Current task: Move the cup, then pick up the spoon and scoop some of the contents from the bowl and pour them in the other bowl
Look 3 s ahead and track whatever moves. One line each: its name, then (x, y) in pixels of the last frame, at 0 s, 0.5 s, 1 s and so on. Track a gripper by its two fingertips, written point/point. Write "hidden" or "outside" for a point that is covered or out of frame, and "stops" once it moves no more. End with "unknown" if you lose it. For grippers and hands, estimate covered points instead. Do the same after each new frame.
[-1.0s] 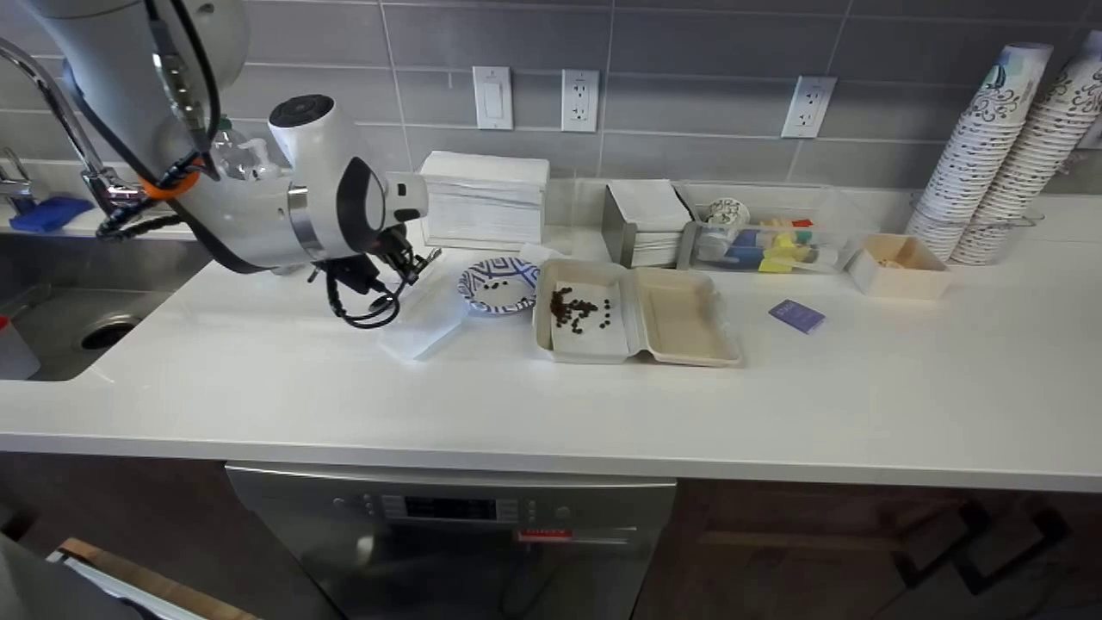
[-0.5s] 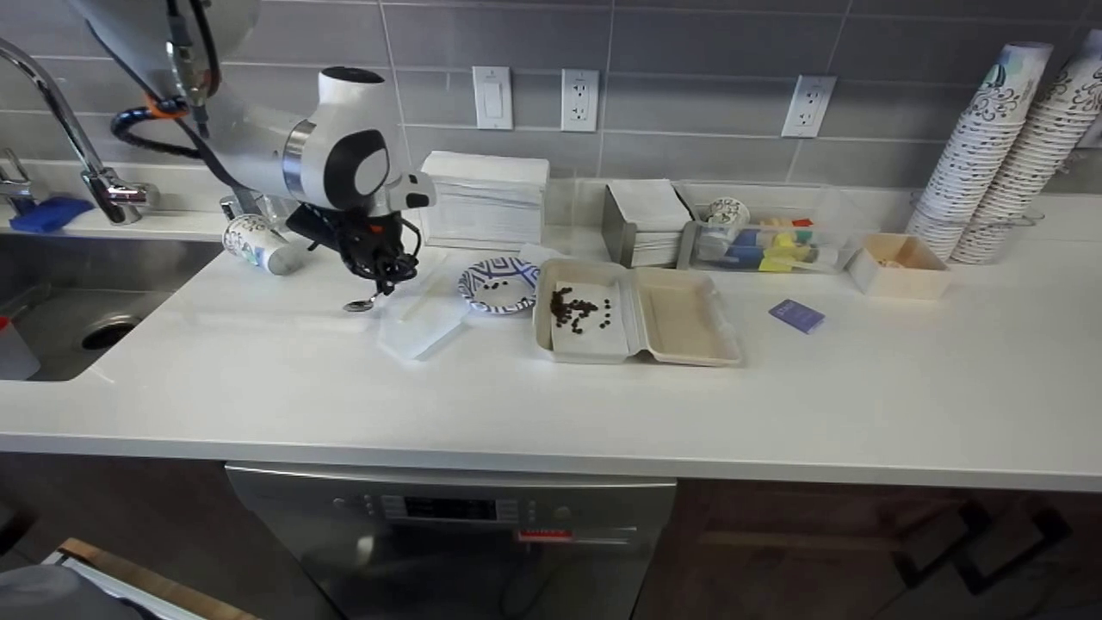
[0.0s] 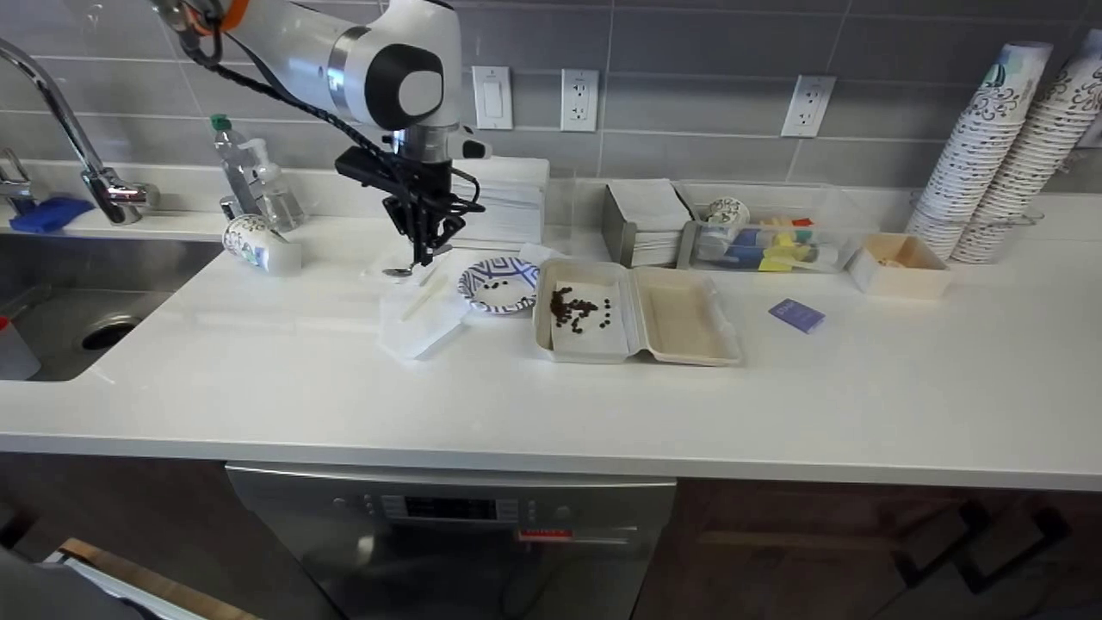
metal spoon: (417, 262) (423, 268) (434, 280) (442, 287) (442, 292) stops
gripper: (428, 265)/(423, 263) (432, 269)/(427, 268) (447, 281)/(442, 280) (451, 289)/(447, 288) (451, 292)/(447, 291) (451, 286)/(431, 282) (434, 253)/(385, 245)

